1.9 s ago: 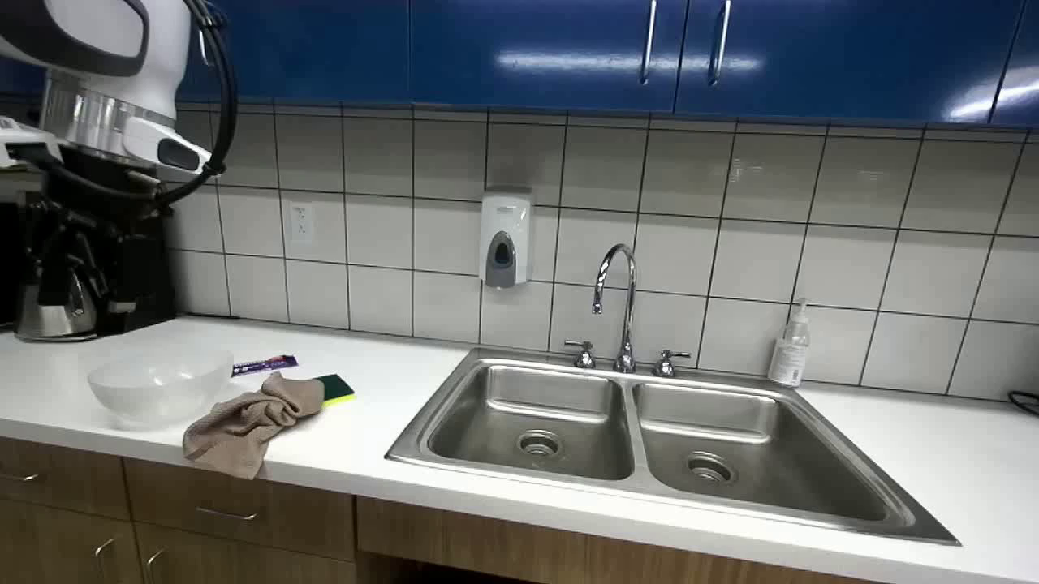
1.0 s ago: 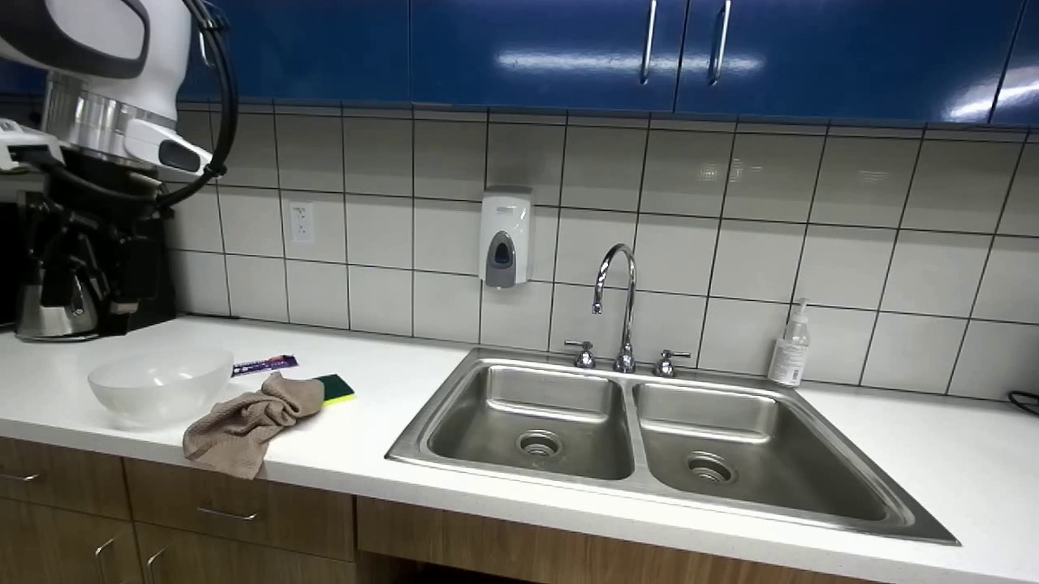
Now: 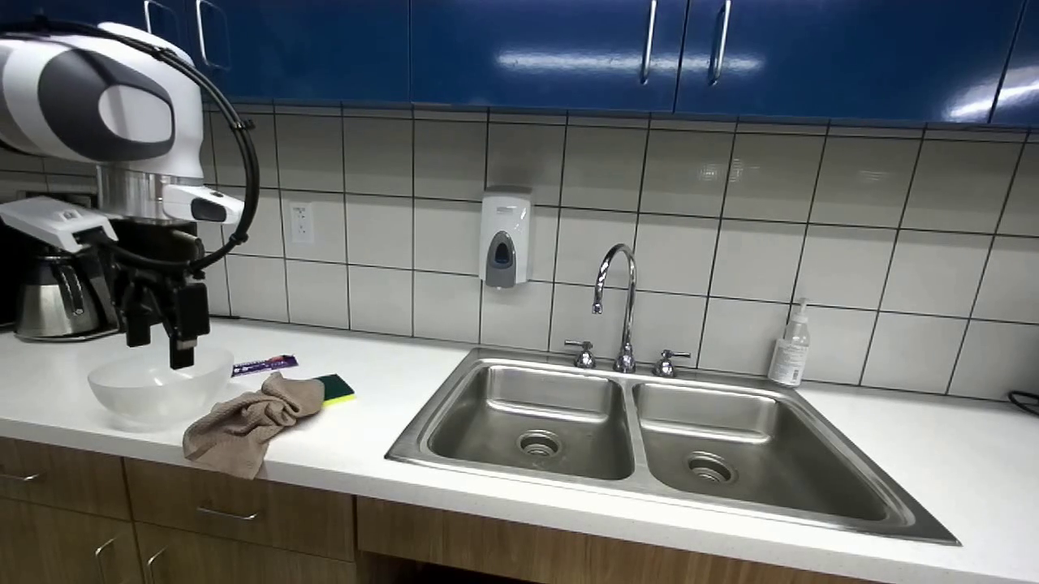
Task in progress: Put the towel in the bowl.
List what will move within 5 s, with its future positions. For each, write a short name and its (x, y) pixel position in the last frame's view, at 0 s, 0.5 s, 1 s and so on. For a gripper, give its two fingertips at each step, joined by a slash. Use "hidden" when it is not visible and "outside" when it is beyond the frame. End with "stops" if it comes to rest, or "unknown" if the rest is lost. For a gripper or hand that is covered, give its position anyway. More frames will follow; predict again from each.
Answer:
gripper: (183, 364)/(138, 345) (210, 375)/(176, 360) (227, 378)/(203, 364) (246, 385)/(226, 371) (253, 390)/(233, 377) (270, 402)/(251, 390) (278, 409)/(260, 398) (276, 413)/(258, 401) (270, 414)/(252, 402) (271, 415)/(254, 402) (266, 416)/(259, 411)

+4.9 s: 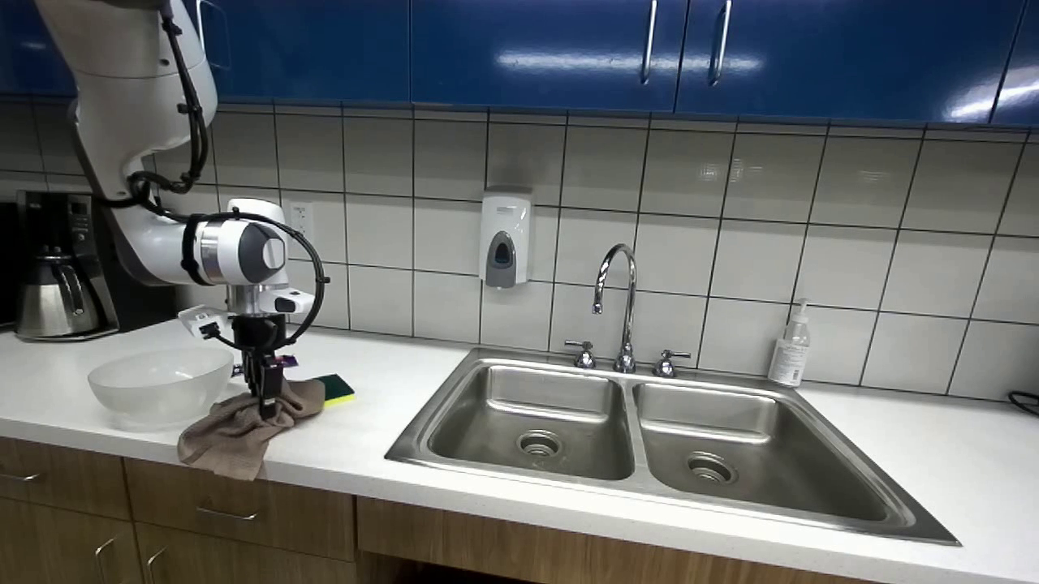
brown towel: (245, 425) (244, 427) (247, 415) (262, 374) (247, 352) (230, 331) (213, 310) (179, 315) (149, 320) (136, 327) (140, 341)
gripper: (268, 417)/(258, 410) (262, 413)/(261, 412) (258, 388)/(256, 387) (270, 342)/(268, 341) (270, 304)/(268, 303) (252, 278)/(250, 276) (218, 274)/(216, 272) (175, 269)/(172, 267) (139, 277)/(136, 276) (126, 286)/(123, 285) (125, 308)/(123, 306)

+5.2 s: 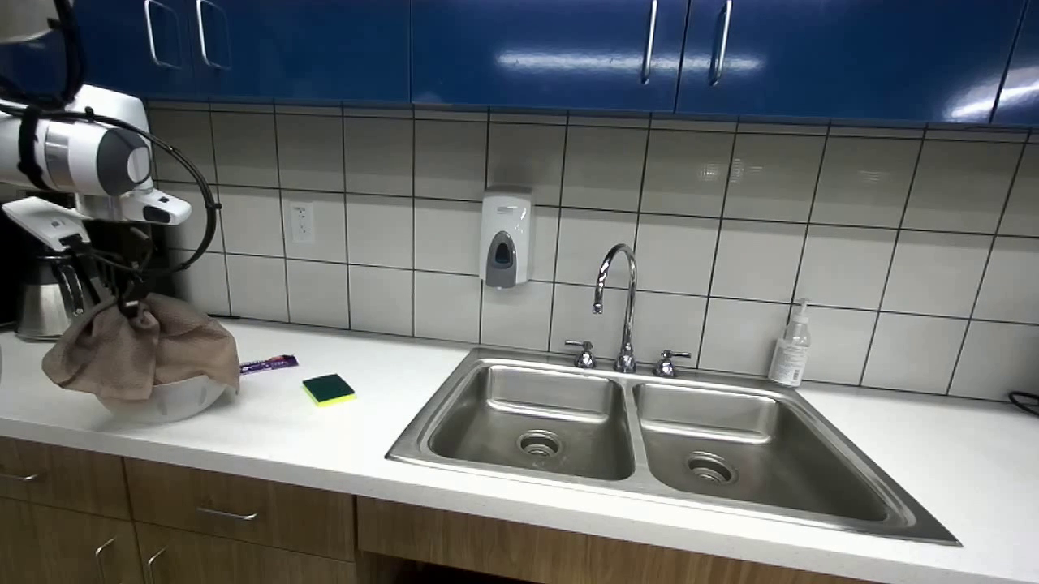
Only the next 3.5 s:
brown towel: (141, 347) (146, 356) (153, 370) stops
gripper: (129, 316)/(126, 314) (141, 327)/(137, 325) (158, 331)/(137, 317) (166, 332)/(137, 312) (167, 328)/(133, 314) (207, 315)/(168, 305) (250, 323)/(213, 312) (247, 336)/(213, 322)

